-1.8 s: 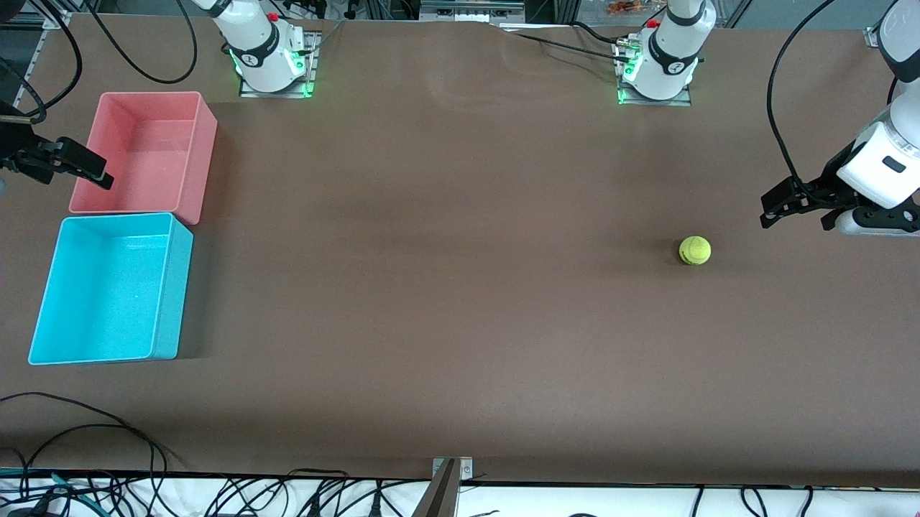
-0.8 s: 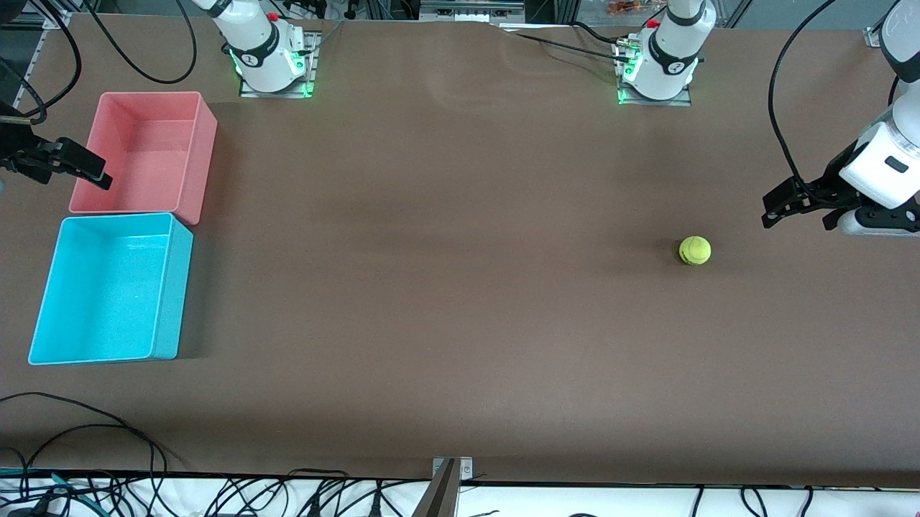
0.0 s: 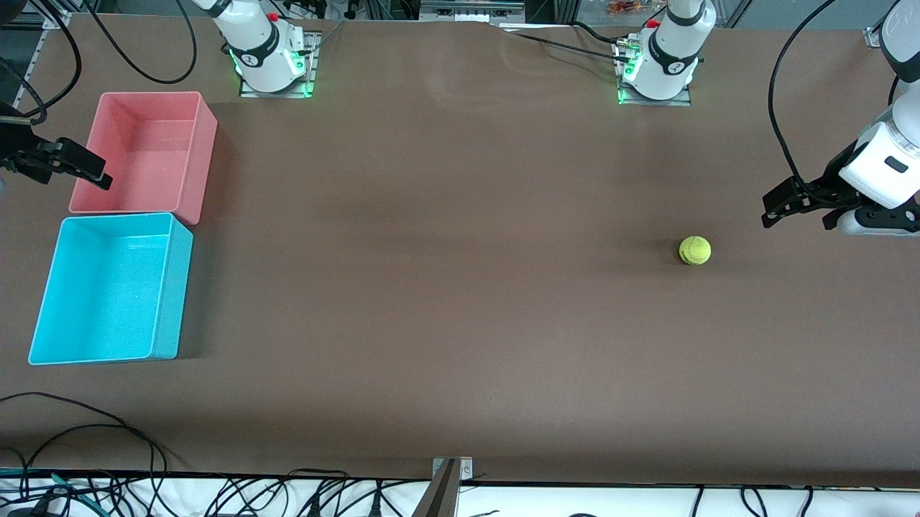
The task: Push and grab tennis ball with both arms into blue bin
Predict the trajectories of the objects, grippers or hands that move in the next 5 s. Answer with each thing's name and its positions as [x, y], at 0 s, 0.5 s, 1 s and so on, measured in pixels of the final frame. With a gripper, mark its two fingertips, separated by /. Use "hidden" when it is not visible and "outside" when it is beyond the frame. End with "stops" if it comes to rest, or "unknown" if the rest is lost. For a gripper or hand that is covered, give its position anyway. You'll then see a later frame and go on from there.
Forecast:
robot's left gripper: [766, 222]/[822, 224] [766, 222]/[822, 224] [767, 221]/[823, 223] [767, 220]/[823, 222] [768, 220]/[824, 222] [769, 220]/[824, 222] [777, 220]/[832, 221] [809, 226]/[862, 219] [836, 233]/[863, 219] [830, 222]/[831, 221] [821, 238]/[821, 238]

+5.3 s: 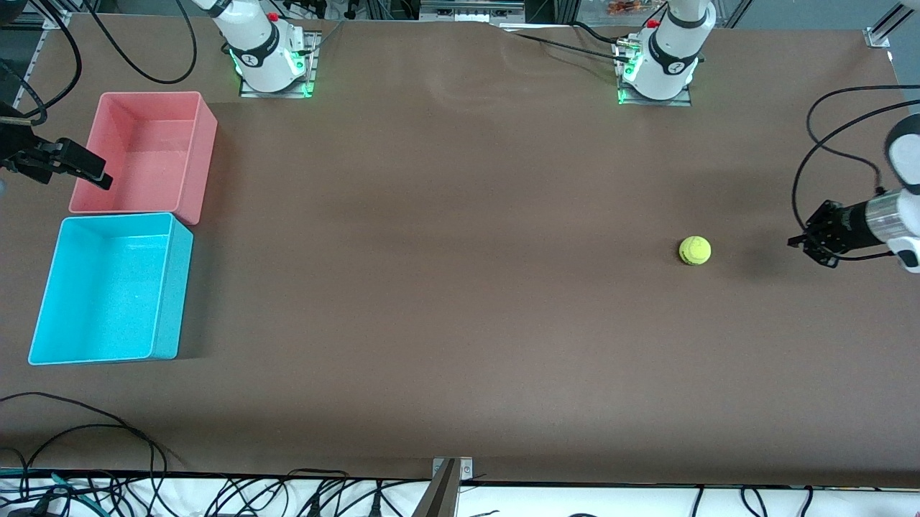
yellow-green tennis ball: [694, 250] [694, 250] [694, 250] [694, 250] [670, 253] [603, 263] [516, 276] [433, 292] [368, 307] [311, 323] [274, 340]
robot's left gripper: [790, 244]/[790, 244] [752, 241]/[752, 241] [756, 246]/[756, 245] [749, 247]/[749, 246] [707, 248]/[707, 248] [631, 245]/[630, 245] [663, 250]/[663, 249] [729, 256]/[729, 255] [761, 271]/[765, 259] [785, 276]/[816, 251] [783, 252]/[832, 245]
robot's right gripper: [51, 179]/[106, 184] [51, 179]/[106, 184] [51, 179]/[106, 184] [51, 179]/[106, 184] [51, 179]/[106, 184] [51, 179]/[106, 184] [55, 183]/[110, 188] [97, 231]/[147, 234] [161, 267]/[209, 265] [211, 318]/[257, 311] [233, 352]/[275, 339]

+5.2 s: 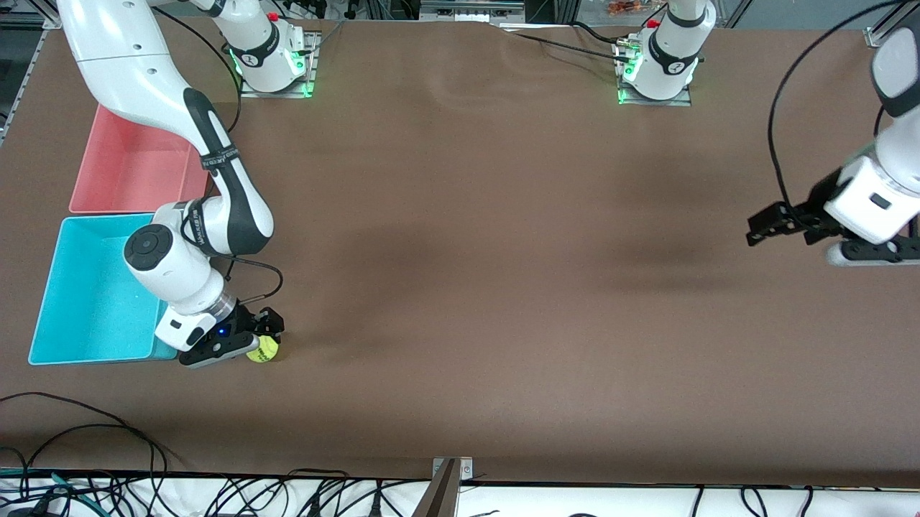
yellow-green tennis ball: [262, 346] [251, 352] [243, 357] [241, 359] [239, 358] [204, 329] [136, 271] [119, 243] [134, 244] [146, 252] [149, 253]
robot's left gripper: [753, 240]/[806, 239] [761, 217]/[820, 225] [748, 218]/[804, 228] [755, 217]/[813, 227] [763, 217]/[821, 226] stops
robot's right gripper: [234, 354]/[276, 340] [230, 367]/[271, 353] [225, 370]/[264, 358] [232, 372]/[259, 364] [231, 372]/[257, 363] [197, 342]/[226, 332] [126, 273]/[155, 266] [118, 248]/[143, 243] [133, 250]/[156, 245] [138, 257]/[169, 249] [124, 255]/[158, 246]

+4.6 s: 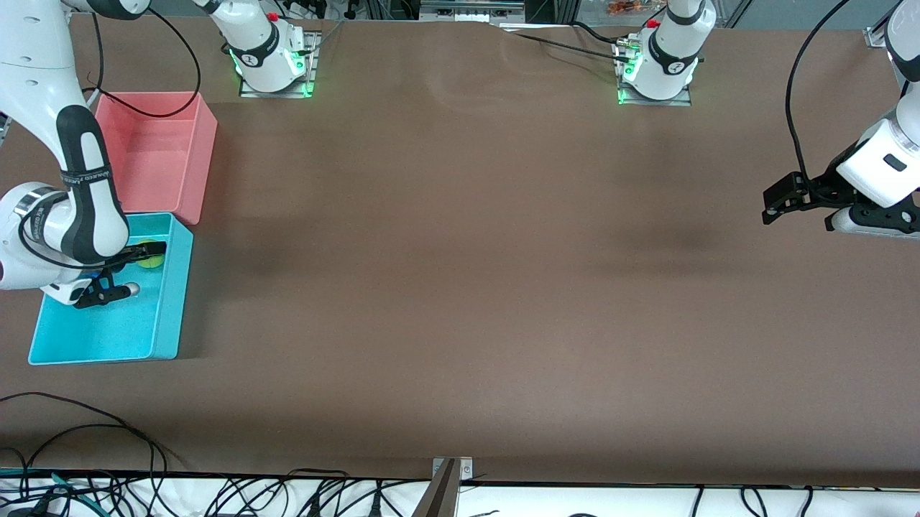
robot's right gripper: [134, 258]/[168, 249] [112, 257]/[147, 247] [75, 266]/[120, 258] [102, 276]/[151, 270] [75, 263]/[127, 259] [65, 261]/[119, 257] [76, 210]/[131, 205] [95, 195]/[147, 192] [87, 199]/[140, 197] [79, 193]/[134, 191] [81, 193]/[135, 191]

